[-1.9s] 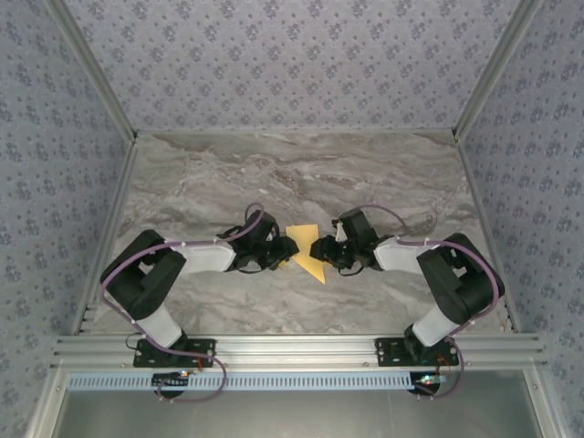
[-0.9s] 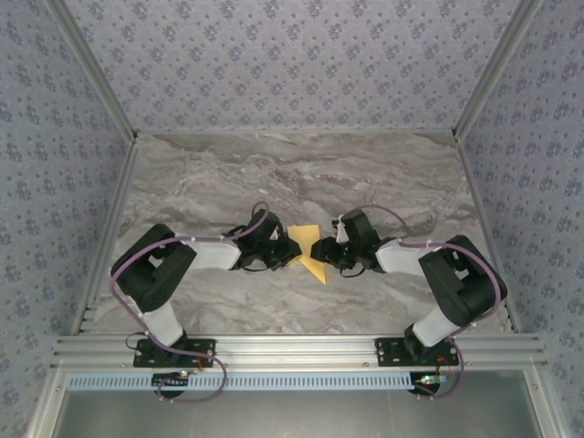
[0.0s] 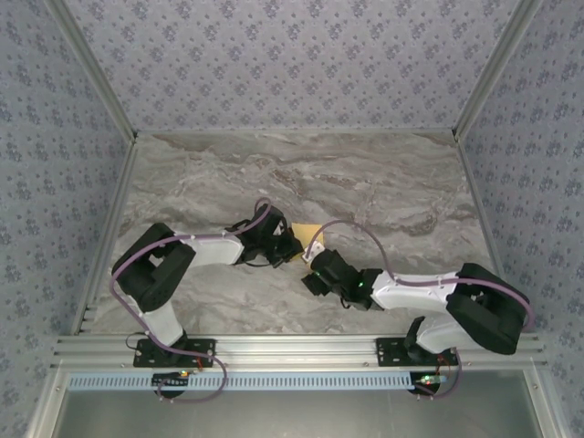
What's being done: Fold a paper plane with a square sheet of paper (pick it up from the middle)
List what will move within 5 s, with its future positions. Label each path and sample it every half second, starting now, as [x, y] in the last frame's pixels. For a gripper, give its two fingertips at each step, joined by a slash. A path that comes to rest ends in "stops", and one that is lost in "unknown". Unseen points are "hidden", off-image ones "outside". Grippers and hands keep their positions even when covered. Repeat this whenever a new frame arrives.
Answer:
robot's left gripper: [302, 253]/[302, 252] [301, 252]/[302, 252] [300, 252]/[301, 252] [282, 244]/[291, 235] [263, 251]/[275, 238] [289, 253]/[297, 247] [297, 253]/[302, 249] [298, 254]/[305, 248] [304, 253]/[307, 250] [303, 254]/[306, 251] [282, 247]/[289, 241]
robot's right gripper: [308, 274]/[326, 259] [308, 269]/[316, 259] [309, 263]/[314, 258] [314, 261]/[314, 261] [316, 257]/[316, 257] [313, 260]/[314, 259] [314, 272]/[317, 270] [313, 273]/[319, 269] [314, 268]/[323, 261] [315, 261]/[317, 260] [316, 260]/[317, 259]

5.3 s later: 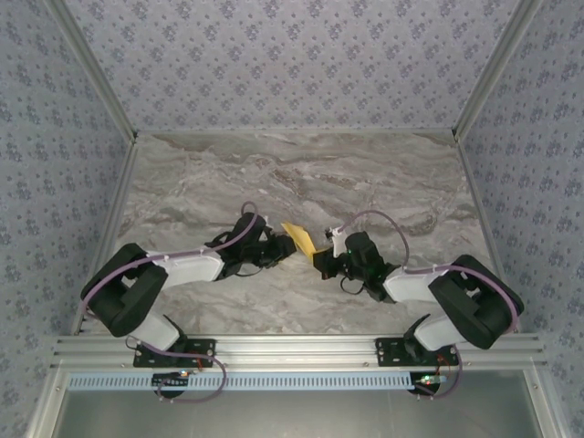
robot's left gripper: [290, 253]/[296, 248] [292, 252]/[297, 249] [294, 256]/[299, 252] [295, 257]/[299, 254] [296, 260]/[300, 258] [298, 258]/[301, 256] [299, 258]/[302, 256] [299, 258]/[302, 256] [299, 257]/[302, 255] [302, 256]/[306, 254] [303, 261]/[306, 259]
robot's right gripper: [312, 256]/[312, 256] [309, 263]/[309, 263] [305, 263]/[305, 263] [306, 265]/[306, 265] [305, 265]/[306, 265] [304, 265]/[305, 265] [302, 264]/[305, 264] [307, 268]/[312, 268] stops

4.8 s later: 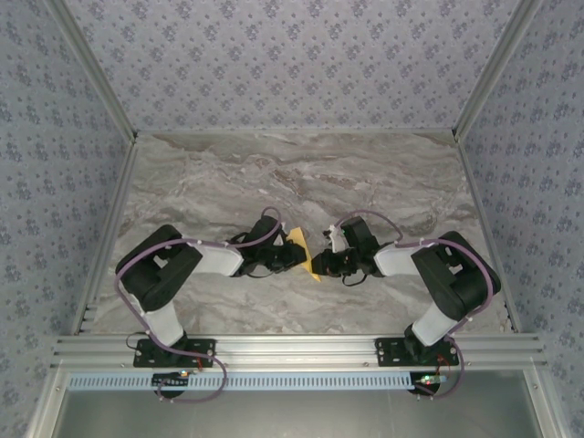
robot's right gripper: [310, 270]/[312, 270] [313, 273]/[316, 273] [313, 275]/[315, 275] [316, 277]/[318, 277] [318, 277]/[322, 278] [319, 278]/[324, 279] [316, 273]/[321, 273] [317, 267]/[323, 267] [314, 274]/[317, 274] stops

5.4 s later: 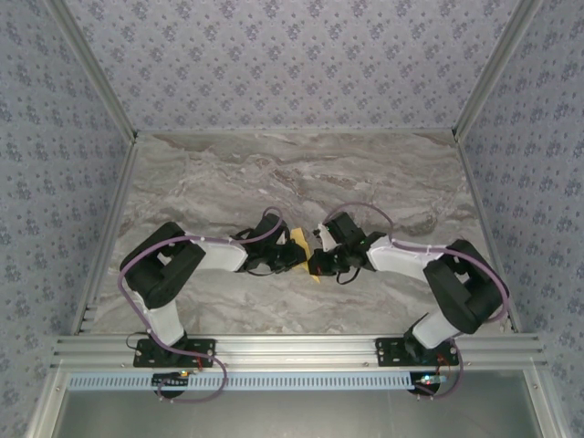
robot's left gripper: [302, 262]/[305, 260] [302, 262]/[304, 261] [302, 262]/[304, 261] [302, 263]/[304, 262] [303, 262]/[304, 261] [299, 251]/[303, 250] [295, 249]/[300, 248] [293, 248]/[298, 248] [292, 247]/[296, 246] [273, 232]/[276, 231] [285, 226]/[288, 226]
robot's right gripper: [309, 271]/[309, 271] [310, 274]/[310, 274] [316, 281]/[316, 281] [325, 286]/[325, 286] [312, 271]/[312, 271] stops

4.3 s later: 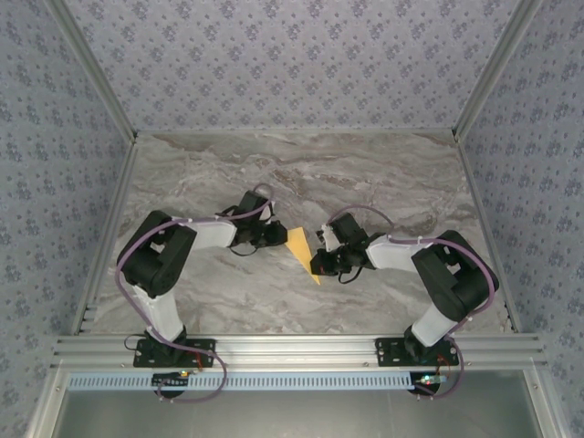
robot's left gripper: [282, 239]/[285, 238] [268, 223]/[272, 222] [300, 251]/[302, 251] [296, 250]/[297, 250] [271, 229]/[272, 228] [292, 235]/[294, 235] [295, 247]/[296, 247] [295, 245]/[295, 245] [295, 244]/[296, 244] [293, 239]/[301, 237] [293, 231]/[319, 228]
robot's right gripper: [313, 273]/[313, 273] [312, 272]/[312, 272] [312, 272]/[312, 272] [313, 274]/[313, 274] [313, 274]/[313, 274] [317, 273]/[317, 273] [314, 269]/[314, 269] [304, 261]/[304, 261] [313, 277]/[313, 277] [333, 281]/[338, 281] [350, 250]/[377, 262]

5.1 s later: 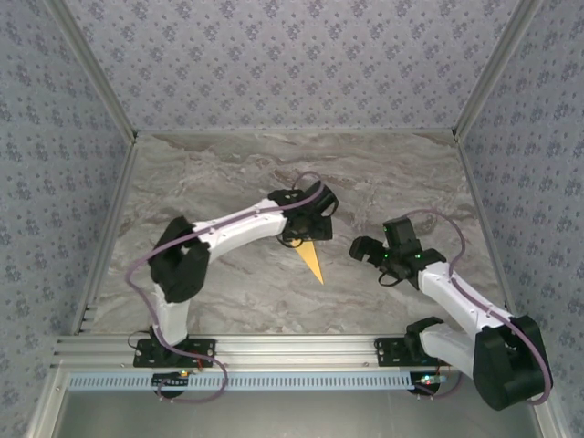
yellow folded paper: [305, 250] [305, 250] [306, 250] [312, 240] [310, 237] [300, 243] [289, 250] stops
robot's left gripper: [296, 235]/[322, 232] [289, 244]/[310, 245] [292, 248]/[303, 247] [301, 233]/[301, 233] [295, 243]/[296, 243] [286, 247]/[287, 247] [278, 250]/[279, 249] stops
robot's right gripper: [355, 250]/[382, 263] [365, 253]/[390, 268] [362, 253]/[387, 268] [358, 252]/[382, 266] [337, 253]/[359, 261] [313, 255]/[330, 258] [289, 255]/[299, 254] [289, 258]/[303, 257] [290, 253]/[306, 252] [286, 263]/[302, 263] [284, 262]/[299, 262]

